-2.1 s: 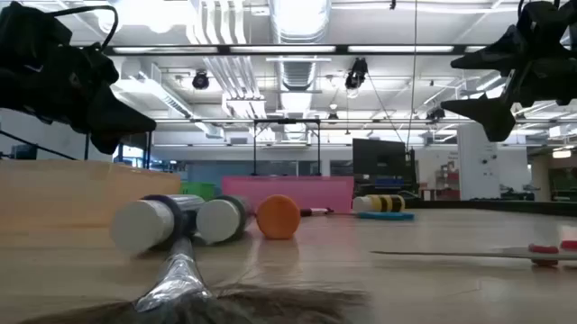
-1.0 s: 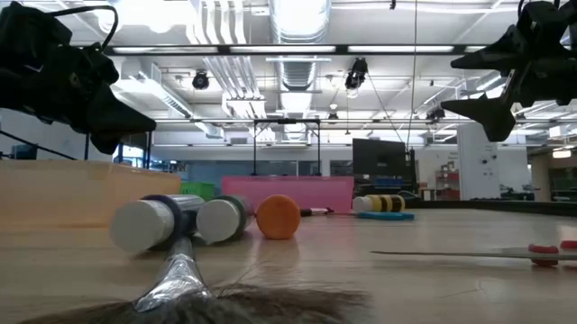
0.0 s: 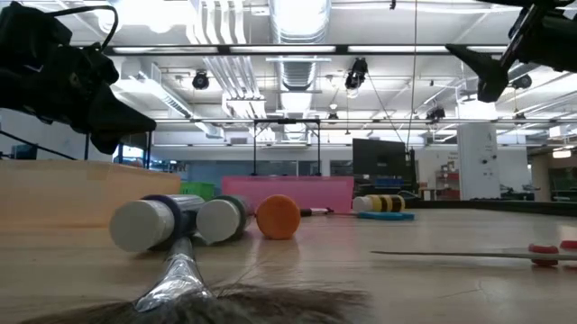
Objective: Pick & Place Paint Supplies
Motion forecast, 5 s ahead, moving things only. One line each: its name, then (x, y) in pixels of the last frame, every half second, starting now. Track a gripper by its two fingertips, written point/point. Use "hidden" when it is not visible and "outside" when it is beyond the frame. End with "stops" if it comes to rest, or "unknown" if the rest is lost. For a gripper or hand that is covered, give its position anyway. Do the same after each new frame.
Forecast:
robot's left gripper: (155, 128)/(154, 127) (155, 128)/(154, 127) (157, 121)/(157, 119) (161, 101)/(161, 99) (165, 71)/(165, 69) outside outside outside outside outside outside
robot's right gripper: outside/(444, 46) (450, 24)/(440, 67) (448, 23)/(436, 68) (447, 22)/(435, 66) (448, 18)/(434, 63) outside/(429, 36) (439, 80)/(417, 99) (404, 154)/(376, 151) (406, 172)/(381, 168) (409, 204)/(388, 199) (402, 198)/(387, 200)

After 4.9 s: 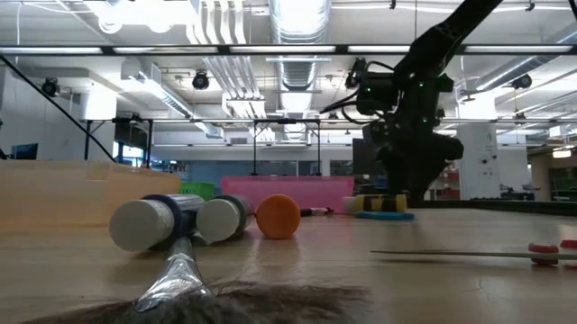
yellow paint bottle: (376, 204) (371, 204) (375, 204) (376, 204) (380, 174) (349, 12) hidden hidden hidden hidden hidden
robot's right gripper: (408, 204)/(390, 202) (388, 178)/(383, 188) (374, 217)/(377, 215) (377, 216)/(378, 215) (381, 178)/(381, 183) (343, 10)/(341, 26) outside outside stops

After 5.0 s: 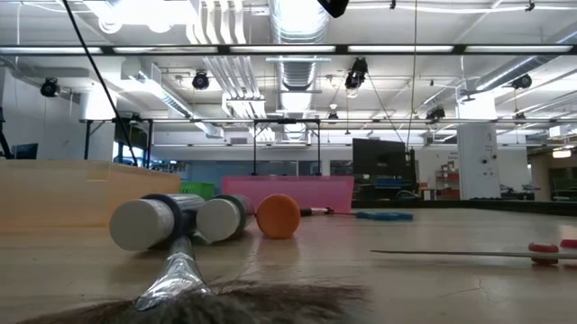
yellow paint bottle: hidden hidden hidden (272, 5) (176, 21) (153, 65) (171, 130) (168, 141) (165, 152) (159, 166) (158, 173)
robot's left gripper: outside outside outside outside (150, 17)/(143, 7) (146, 61)/(144, 55) (172, 118)/(172, 116) (171, 132)/(173, 130) (166, 136)/(170, 135) (157, 152)/(160, 151) (156, 161)/(160, 160)
robot's right gripper: outside outside outside outside/(304, 5) outside/(325, 17) outside/(329, 18) stops

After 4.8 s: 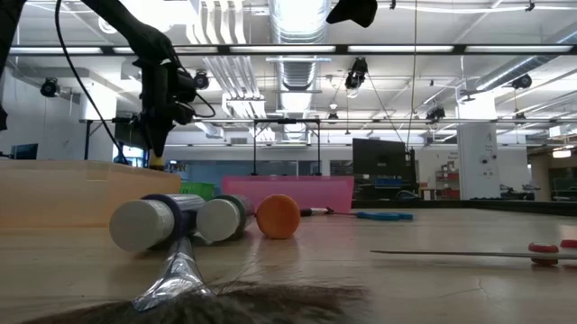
yellow paint bottle: (157, 171) (159, 176) (160, 176) (161, 184) stops
orange paint bottle: (278, 217) (278, 217) (278, 217) (278, 217) (278, 217) (278, 217) (278, 217) (278, 217) (278, 217) (278, 217) (291, 216)
robot's left gripper: (155, 158)/(158, 157) (157, 161)/(161, 161) (160, 162)/(164, 162) (160, 169)/(164, 169) (160, 171)/(164, 171) (161, 167)/(168, 166) (189, 125)/(195, 119) (199, 64)/(201, 54) (210, 11)/outside (213, 1)/outside outside
robot's right gripper: outside/(329, 21) outside/(328, 21) outside/(328, 22) outside/(327, 22) outside/(327, 23) outside/(327, 23) outside/(329, 24) outside/(347, 27) (315, 42)/(356, 81) (256, 119)/(317, 148) (265, 200)/(327, 210)

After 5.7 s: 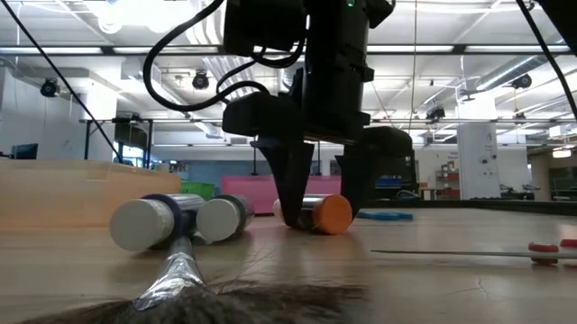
orange paint bottle: (314, 213) (303, 149) (295, 97) hidden hidden hidden hidden hidden hidden (216, 72) (195, 96)
robot's left gripper: outside outside outside outside outside outside outside outside outside (223, 49)/(220, 42) (193, 86)/(195, 83)
robot's right gripper: (293, 224)/(343, 223) (312, 220)/(329, 220) (297, 59)/(308, 70) outside outside outside outside outside outside outside outside/(339, 2)

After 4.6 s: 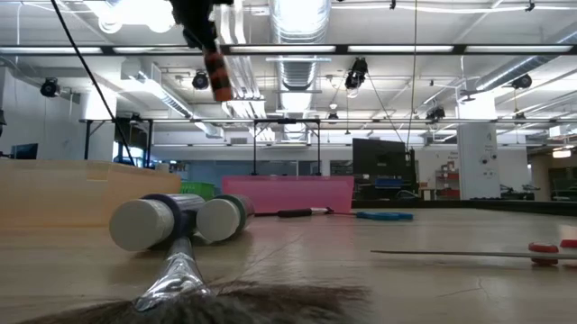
orange paint bottle: (216, 72) (189, 103) (168, 146) (156, 159) (154, 168) (151, 177) (153, 181) (153, 188) stops
robot's left gripper: (215, 61)/(213, 55) (186, 93)/(190, 90) (165, 133)/(172, 132) (154, 145)/(163, 144) (152, 154)/(161, 154) (147, 164)/(157, 164) (150, 167)/(160, 167) (151, 170)/(160, 170) (150, 170)/(159, 170) (147, 170)/(164, 170) (146, 136)/(162, 135)

